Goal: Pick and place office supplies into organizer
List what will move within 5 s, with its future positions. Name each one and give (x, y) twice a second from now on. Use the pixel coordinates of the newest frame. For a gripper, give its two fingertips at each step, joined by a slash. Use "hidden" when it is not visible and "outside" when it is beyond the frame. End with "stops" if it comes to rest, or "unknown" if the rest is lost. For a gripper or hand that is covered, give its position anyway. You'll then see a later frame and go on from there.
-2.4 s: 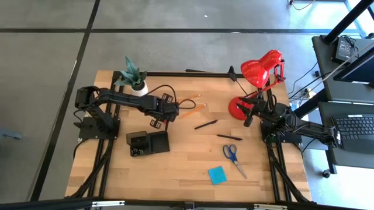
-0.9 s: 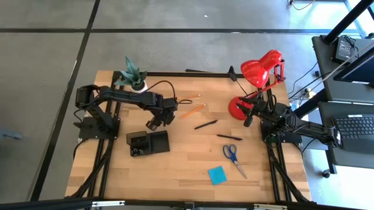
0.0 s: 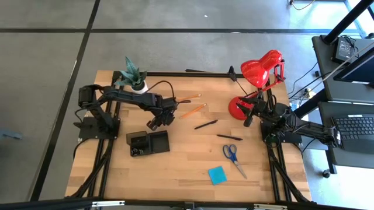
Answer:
small dark red item: (167, 123) hidden hidden hidden (163, 117) (158, 130) (153, 148) hidden hidden hidden hidden
robot's left gripper: (168, 118)/(164, 123) (165, 119)/(161, 124) (165, 121)/(162, 124) (165, 121)/(164, 123) (166, 114)/(165, 116) (162, 129)/(162, 132) (152, 147)/(152, 149) (147, 149)/(147, 151) (142, 146)/(142, 148) (142, 147)/(143, 151) (141, 147)/(142, 152)

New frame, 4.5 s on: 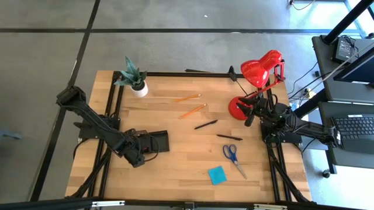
robot's left gripper: (142, 147)/(143, 151) (141, 147)/(142, 152) (160, 133)/(161, 138) (164, 118)/(165, 122) (164, 118)/(166, 122) (166, 123)/(167, 127) (166, 119)/(165, 123) (157, 115)/(156, 119) stops
robot's right gripper: (236, 103)/(238, 98) (236, 103)/(238, 98) (236, 103)/(238, 98) (236, 103)/(238, 98) (236, 103)/(238, 98) (235, 108)/(236, 103) (232, 111)/(233, 106) (230, 116)/(231, 111) (227, 122)/(229, 118) (230, 138)/(231, 134) (237, 143)/(239, 138)

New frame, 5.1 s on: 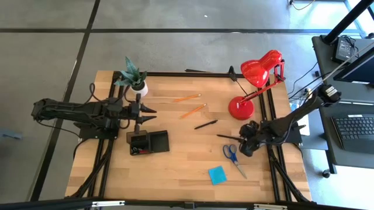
black pen: (230, 137) (230, 137) (230, 137) (230, 136) (224, 133) (212, 125) (200, 118) (192, 117) (185, 111) (182, 101) (182, 101)
robot's left gripper: (157, 112)/(157, 116) (157, 113)/(157, 117) (157, 113)/(157, 117) (157, 113)/(157, 116) (157, 113)/(157, 117) (157, 113)/(157, 117) (157, 113)/(157, 117) (157, 113)/(157, 117) (159, 113)/(159, 118) (165, 115)/(164, 117) (173, 113)/(171, 112)
robot's right gripper: (238, 142)/(240, 137) (238, 142)/(240, 137) (239, 141)/(240, 137) (238, 140)/(239, 138) (230, 138)/(231, 137) (217, 128)/(218, 126) (207, 119)/(207, 117) (193, 119)/(194, 117) (187, 116)/(187, 115) (185, 109)/(186, 108) (185, 109)/(186, 108)

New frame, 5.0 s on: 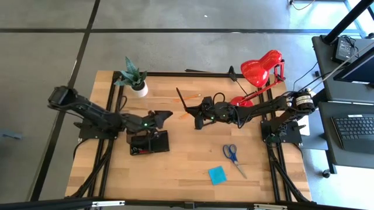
black pen: (182, 101) (182, 101) (181, 104) (181, 104) (181, 103) (168, 91) (157, 113) (151, 124) (147, 131) (143, 134) (141, 135)
robot's left gripper: (173, 113)/(171, 112) (180, 108)/(178, 107) (185, 107)/(182, 105) (184, 104)/(184, 104) (183, 102)/(183, 102) (169, 89)/(170, 90) (162, 109)/(163, 110) (153, 122)/(153, 123) (149, 131)/(149, 133) (146, 134)/(146, 135) (146, 134)/(146, 137)
robot's right gripper: (185, 109)/(186, 108) (185, 110)/(186, 110) (185, 113)/(186, 112) (185, 114)/(186, 113) (184, 118)/(185, 114) (186, 124)/(187, 115) (188, 124)/(190, 116) (189, 121)/(190, 113) stops

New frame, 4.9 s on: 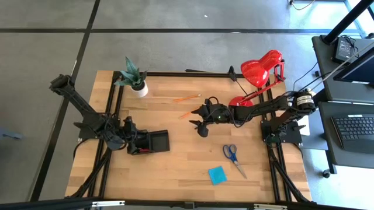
robot's left gripper: (146, 134)/(146, 137) (146, 135)/(146, 139) (147, 130)/(147, 134) (147, 124)/(148, 128) (147, 124)/(148, 128) (147, 124)/(148, 128) (147, 124)/(148, 128) (147, 124)/(148, 128) (147, 125)/(148, 128) (153, 123)/(153, 126) (167, 119)/(167, 121)
robot's right gripper: (189, 121)/(191, 113) (189, 121)/(191, 113) (189, 121)/(191, 113) (207, 119)/(209, 112) (209, 118)/(209, 109) (214, 122)/(214, 114) (213, 126)/(213, 118) (213, 125)/(213, 121) (213, 124)/(213, 122) (209, 120)/(209, 119) (209, 120)/(209, 120)

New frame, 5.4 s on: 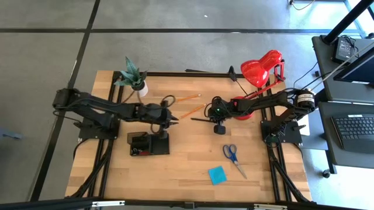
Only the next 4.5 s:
robot's left gripper: (178, 120)/(178, 123) (191, 118)/(190, 121) (195, 119)/(194, 125) (195, 118)/(194, 123) (195, 118)/(194, 123) (195, 118)/(194, 123) (194, 119)/(193, 123) (194, 119)/(193, 123) (194, 117)/(193, 122) (197, 111)/(195, 116)

